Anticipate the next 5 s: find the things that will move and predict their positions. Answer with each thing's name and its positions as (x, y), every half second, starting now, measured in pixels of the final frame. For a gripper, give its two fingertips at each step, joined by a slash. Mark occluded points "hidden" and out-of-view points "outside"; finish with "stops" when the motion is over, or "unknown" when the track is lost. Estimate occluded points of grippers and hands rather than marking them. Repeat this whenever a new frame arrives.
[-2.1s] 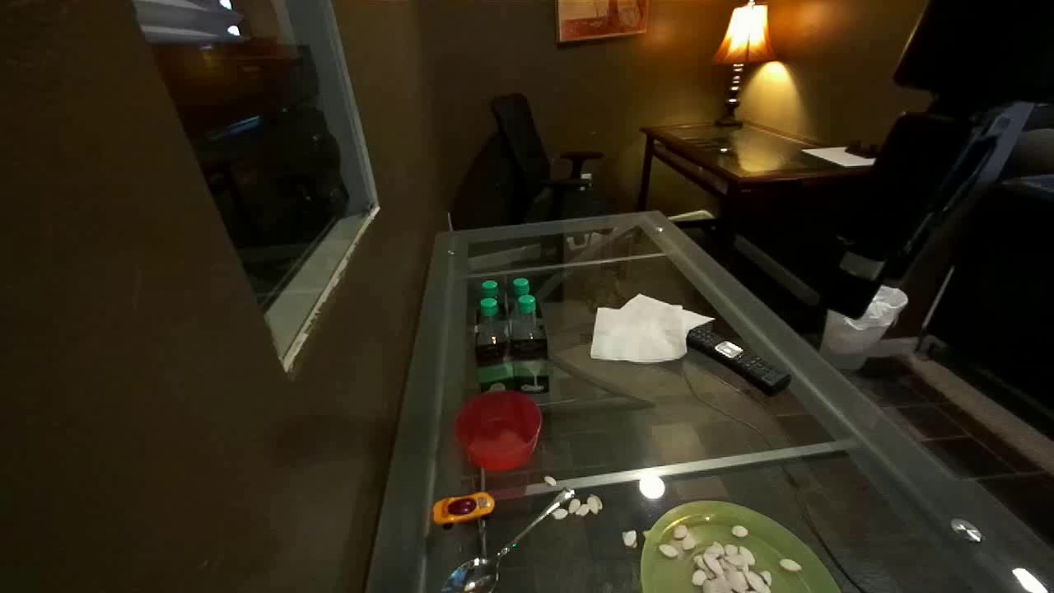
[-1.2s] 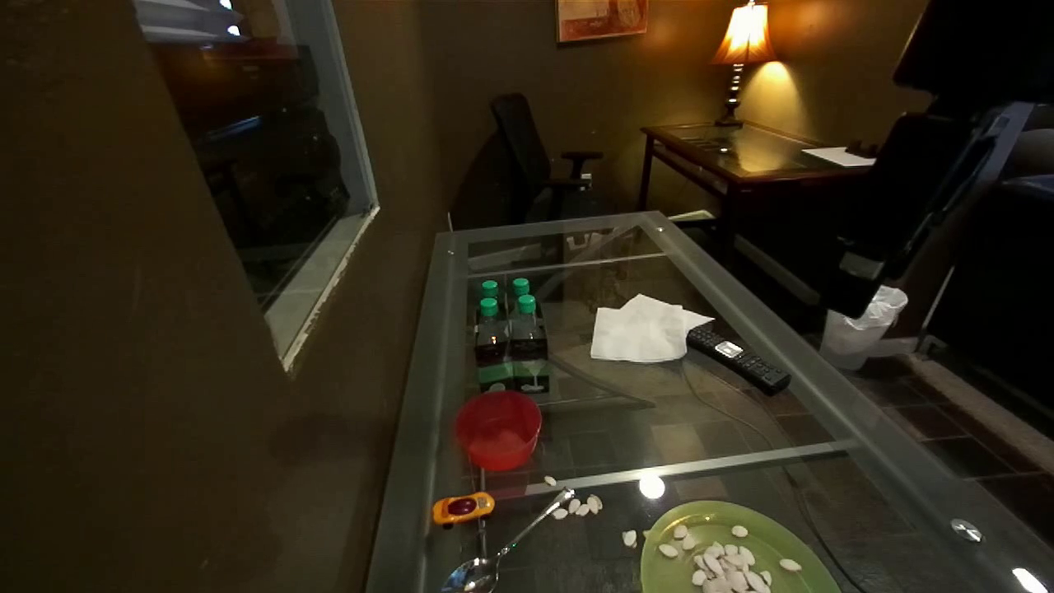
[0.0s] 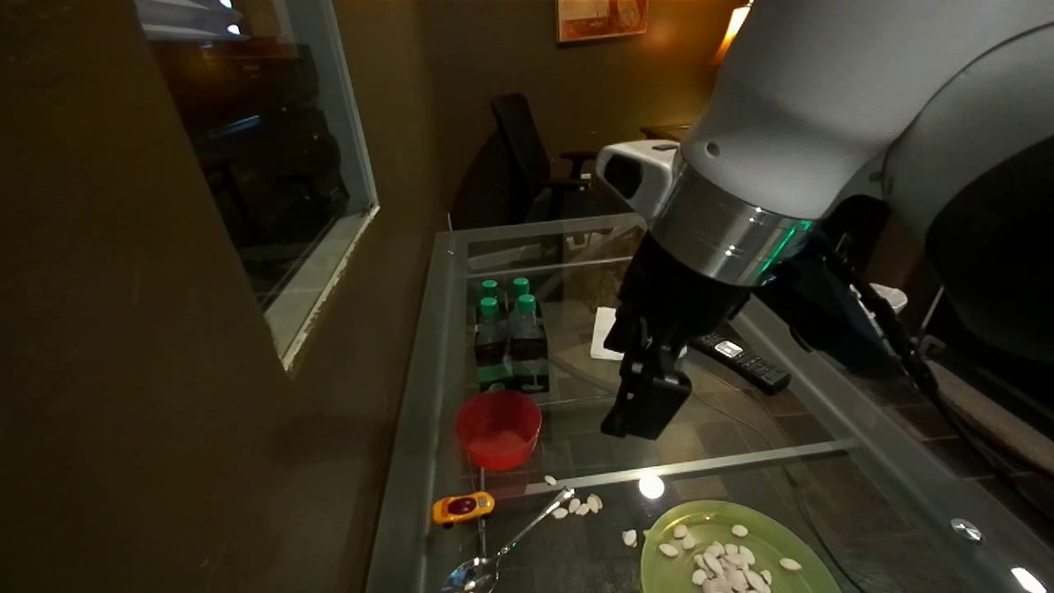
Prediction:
gripper: (612, 350)/(611, 427) (605, 367)/(616, 447) (547, 464)/(587, 552) (502, 512)/(561, 588) (505, 519)/(565, 590) (505, 505)/(565, 565) (494, 517)/(548, 566) (509, 535)/(533, 555) (507, 537)/(535, 558) (509, 535)/(532, 552) (522, 533)/(539, 545)

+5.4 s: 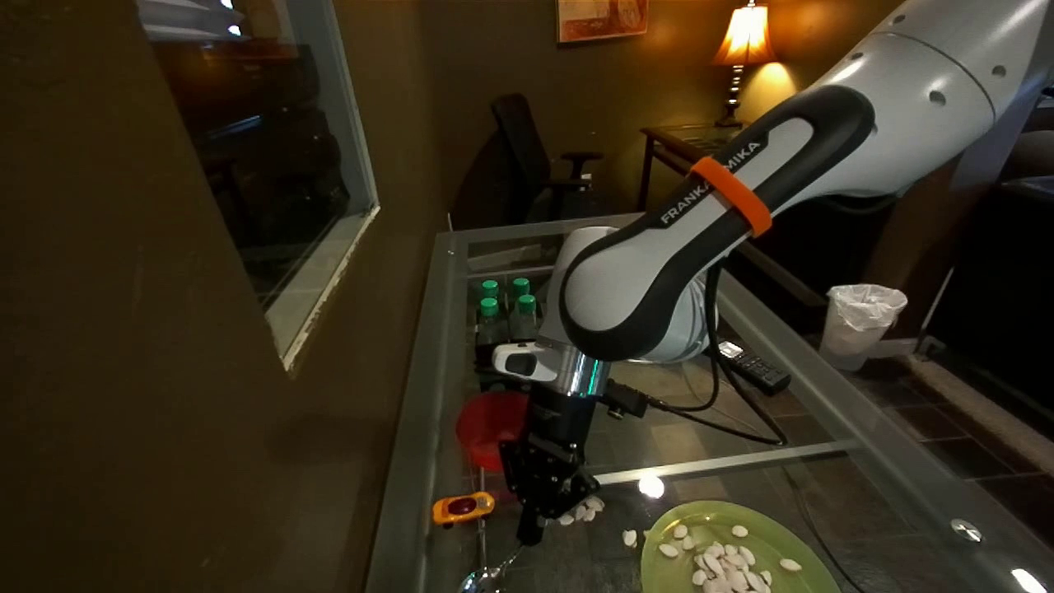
metal spoon: (511, 557) (499, 562) (504, 563) (583, 563) (688, 539) (728, 552) (777, 565) (848, 574) (891, 575) stops
gripper: (529, 540)/(534, 544) (515, 544)/(520, 548) (523, 546)/(528, 550) (600, 542)/(606, 546) (703, 508)/(710, 511) (765, 525)/(772, 527) (788, 534)/(797, 537) (862, 547)/(872, 548) (904, 563)/(913, 563) (887, 540)/(894, 538) (913, 561)/(920, 559)

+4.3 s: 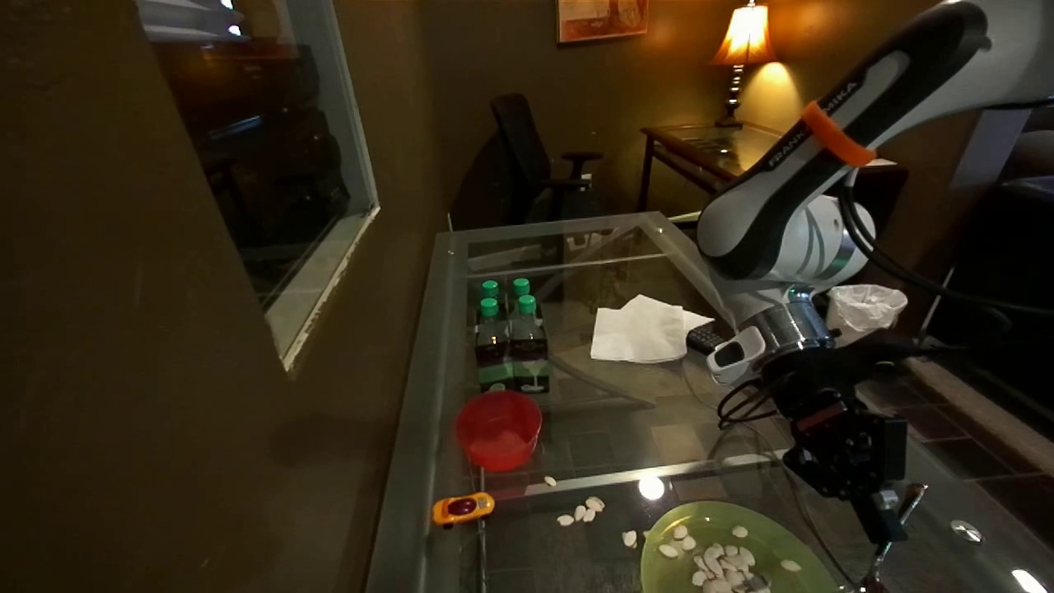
metal spoon: (878, 563) (884, 569) (888, 575) (869, 575) (868, 577) (868, 577) (868, 577) (860, 576) (851, 575) (843, 572) (834, 567)
gripper: (892, 541)/(900, 540) (905, 553)/(913, 551) (903, 561)/(910, 559) (885, 561)/(890, 560) (884, 567)/(888, 566) (884, 568)/(888, 566) (884, 567)/(888, 566) (876, 565)/(879, 564) (863, 564)/(866, 563) (857, 567)/(858, 566) (846, 560)/(847, 559)

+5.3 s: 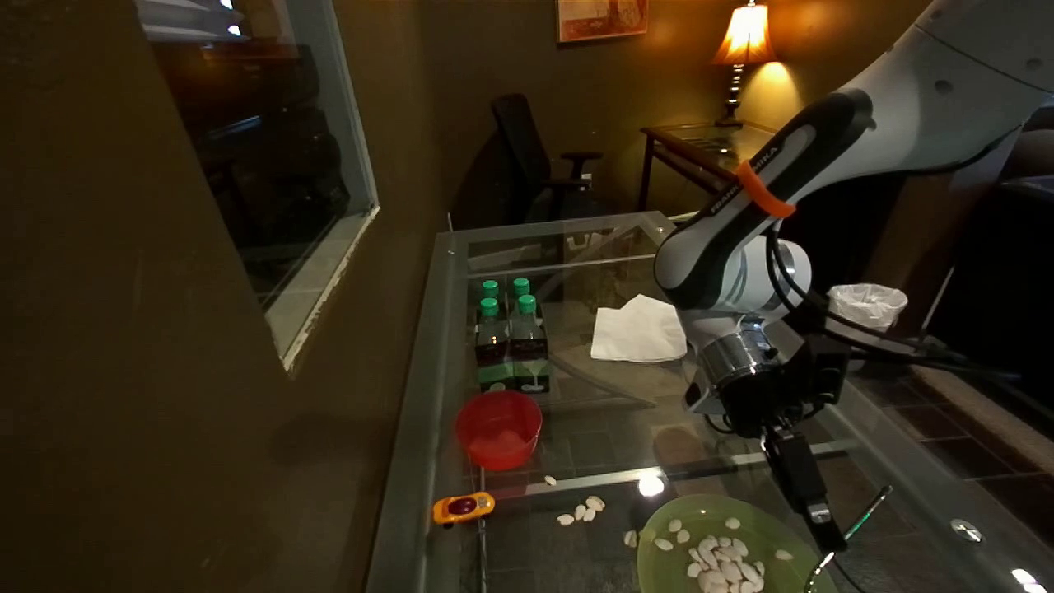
metal spoon: (823, 563) (816, 559) (791, 549) (776, 541) (768, 535) (749, 528) (741, 524) (735, 522) (727, 521) (721, 520) (729, 514)
green plate with seeds: (736, 563) (731, 557) (721, 549) (713, 542) (707, 538) (705, 535) (705, 535) (701, 534) (700, 534) (702, 534) (716, 536)
gripper: (841, 553)/(842, 552) (836, 547)/(836, 545) (821, 534)/(822, 532) (807, 525)/(808, 524) (801, 520)/(802, 519) (785, 516)/(785, 515) (781, 515)/(782, 514) (775, 514)/(776, 513) (759, 508)/(760, 507) (755, 506)/(755, 505) (750, 504)/(751, 496)

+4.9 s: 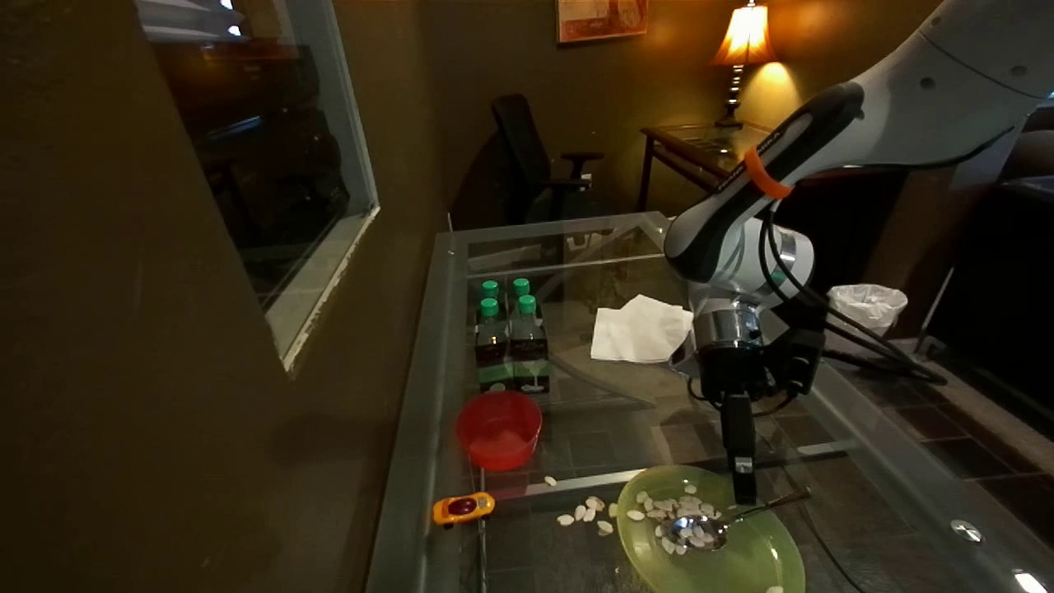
metal spoon: (728, 519) (731, 500) (735, 481) (738, 496) (761, 523) (770, 537) stops
green plate with seeds: (711, 537) (729, 533) (746, 529) (760, 549) (764, 563) stops
gripper: (752, 506)/(753, 500) (742, 496)/(744, 483) (730, 493)/(734, 481) (723, 500)/(729, 496) (738, 516)/(746, 520) (757, 535)/(773, 552) (785, 505)/(823, 541) (833, 478)/(914, 526) (873, 460)/(981, 509) (835, 437)/(931, 485) (804, 389)/(895, 433)

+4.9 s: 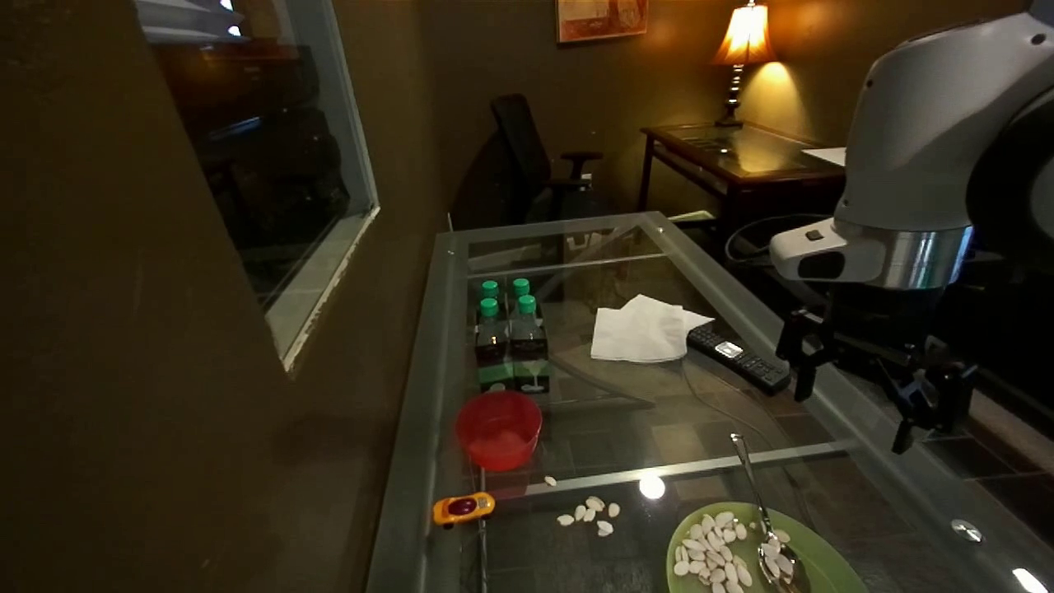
gripper: (805, 398)/(896, 444) (793, 362)/(887, 398) (742, 388)/(844, 422) (734, 475)/(836, 495) (733, 482)/(834, 498) (744, 472)/(841, 490) (744, 498)/(830, 512) (758, 505)/(793, 508) (753, 514)/(781, 515) (749, 516)/(775, 517) (751, 525)/(774, 525)

